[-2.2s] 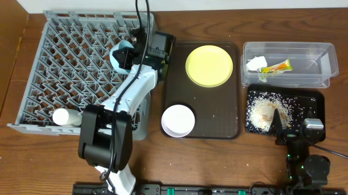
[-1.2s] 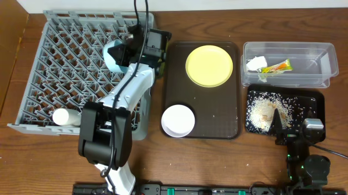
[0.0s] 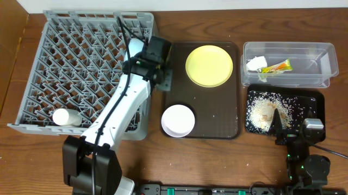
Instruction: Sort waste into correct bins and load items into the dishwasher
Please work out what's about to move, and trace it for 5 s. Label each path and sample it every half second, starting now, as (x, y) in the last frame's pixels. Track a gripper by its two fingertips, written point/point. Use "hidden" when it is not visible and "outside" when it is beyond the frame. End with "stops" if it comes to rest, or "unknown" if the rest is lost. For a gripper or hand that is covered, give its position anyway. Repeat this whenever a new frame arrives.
white bowl: (178, 121) (178, 121) (189, 120) (162, 97) (128, 83) (114, 86) (127, 91) (131, 93) stops
yellow plate: (209, 66) (209, 66) (209, 66) (209, 66) (209, 66) (209, 66) (209, 66) (209, 66) (209, 66) (208, 69) (201, 80)
robot's left gripper: (152, 79)/(165, 81) (160, 118)/(172, 118) (182, 121)/(183, 121) (149, 89)/(150, 89) (101, 83)/(102, 83) (102, 83)/(103, 83) (120, 90)/(134, 92) (173, 65)/(189, 66) (184, 74)/(195, 70) (191, 80)/(192, 79) (176, 89)/(182, 86)

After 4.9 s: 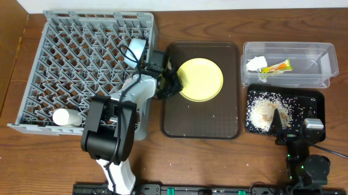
yellow plate: (200, 80) (207, 81) (197, 60) (150, 56) (94, 57) (91, 63) (106, 63) stops
robot's left gripper: (176, 89)/(182, 86) (183, 84)/(186, 83) (178, 66)/(179, 66) (99, 48)/(100, 48) (65, 61)/(66, 61) (62, 62)/(63, 62) (87, 59)/(98, 60) (135, 76)/(160, 80) (152, 90)/(179, 100) (117, 93)/(152, 101) (115, 103)/(145, 106)

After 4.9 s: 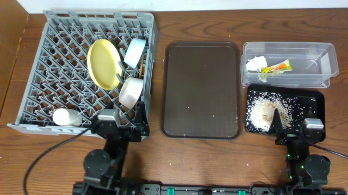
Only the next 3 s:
robot's left gripper: (112, 101)/(142, 104) (124, 111)/(151, 113) stops

